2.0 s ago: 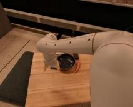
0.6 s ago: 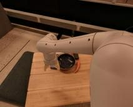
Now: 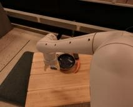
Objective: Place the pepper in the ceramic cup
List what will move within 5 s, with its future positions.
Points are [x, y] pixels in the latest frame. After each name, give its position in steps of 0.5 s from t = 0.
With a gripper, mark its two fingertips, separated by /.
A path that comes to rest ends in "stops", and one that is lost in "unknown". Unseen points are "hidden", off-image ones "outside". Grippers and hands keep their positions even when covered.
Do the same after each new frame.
robot's right gripper: [46, 71]/[59, 69] [46, 71]/[59, 69] [47, 70]/[59, 68] [63, 59]/[75, 58] [64, 59]/[76, 58] [78, 56]/[90, 59] [81, 56]/[92, 59] [81, 58]/[92, 61] [81, 61]/[91, 64] [80, 62]/[90, 64] [78, 63]/[88, 65]

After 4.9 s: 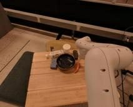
robot's right gripper: [78, 63]/[88, 65] [76, 64]/[86, 65] [78, 65]/[85, 67] [83, 64]/[84, 65] [90, 58]/[91, 58] [86, 50]/[87, 50] [78, 47]/[78, 47] [80, 46]/[80, 46] [83, 39]/[84, 39] [75, 37]/[76, 37] [68, 34]/[68, 34]

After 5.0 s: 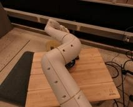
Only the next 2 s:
robot's right gripper: [68, 34]/[68, 34] [67, 37]/[68, 37] [68, 39]/[69, 39] [65, 41]/[71, 38] [63, 43]/[71, 39]

